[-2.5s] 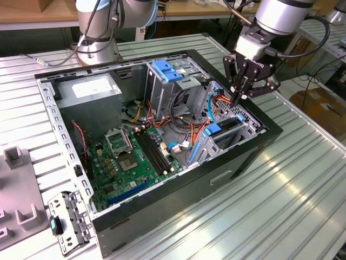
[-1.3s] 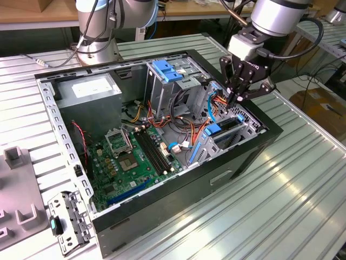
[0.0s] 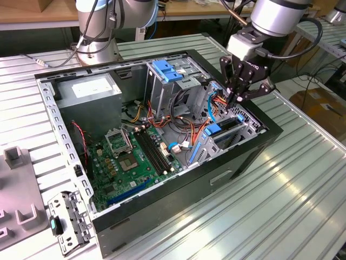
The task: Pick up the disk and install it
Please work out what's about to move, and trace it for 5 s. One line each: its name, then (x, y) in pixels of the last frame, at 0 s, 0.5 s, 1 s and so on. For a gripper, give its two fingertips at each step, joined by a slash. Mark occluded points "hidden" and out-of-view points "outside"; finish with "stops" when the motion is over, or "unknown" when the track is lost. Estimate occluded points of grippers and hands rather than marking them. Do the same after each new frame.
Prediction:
multicoloured SATA power cable: (221, 101) (221, 102) (222, 104) (221, 105) (221, 106) (221, 106) (221, 106) (221, 106) (222, 107) stops
gripper: (231, 102)/(233, 103) (231, 103)/(234, 104) (232, 105)/(234, 107) (231, 107)/(233, 109) (231, 107)/(233, 109) (231, 108)/(233, 109) (231, 108)/(233, 110) (231, 109)/(233, 111) (231, 109)/(233, 111) (233, 111)/(235, 113) (232, 112)/(234, 114)

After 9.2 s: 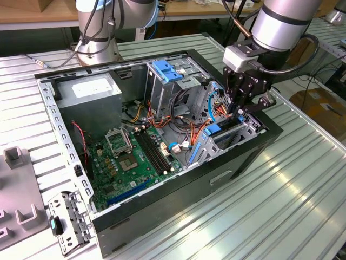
gripper: (232, 111)/(236, 115) (233, 112)/(235, 114) (234, 113)/(234, 113) (234, 113)/(234, 113) (234, 113)/(234, 113) (233, 113)/(233, 114) (230, 115)/(230, 115) (226, 116)/(227, 116) (225, 117)/(225, 117) (226, 115)/(226, 115) (227, 110)/(228, 110)

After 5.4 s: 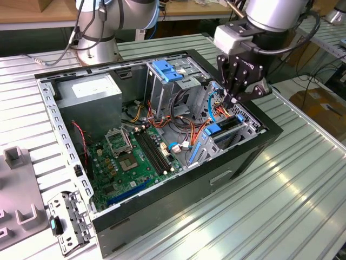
gripper: (228, 105)/(229, 105) (231, 98)/(231, 98) (232, 94)/(232, 94) (233, 92)/(233, 92) (227, 87)/(227, 87) (220, 82)/(220, 82) (217, 80)/(217, 80) (215, 79)/(216, 79) (219, 83)/(219, 83) (218, 87)/(220, 88) (217, 88)/(221, 91)

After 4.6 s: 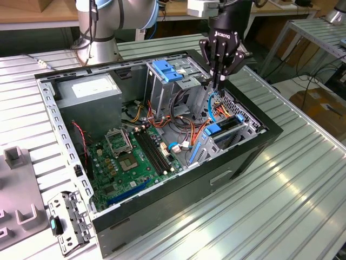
gripper: (217, 87)/(220, 88) (217, 89)/(221, 91) (219, 87)/(223, 89) (218, 92)/(221, 94) (219, 92)/(221, 93) (219, 92)/(221, 93) (219, 93)/(220, 94) (218, 95)/(220, 96) (217, 96)/(219, 97) (217, 98)/(219, 99) (221, 102)/(223, 103)

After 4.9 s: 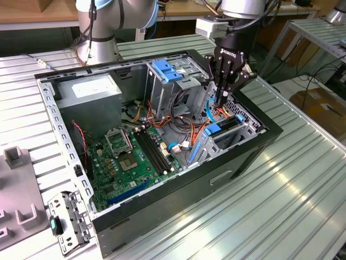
gripper: (221, 101)/(222, 102) (221, 103)/(223, 104) (221, 105)/(223, 106) (223, 110)/(225, 111) (224, 112)/(226, 113) (225, 113)/(227, 115) stops

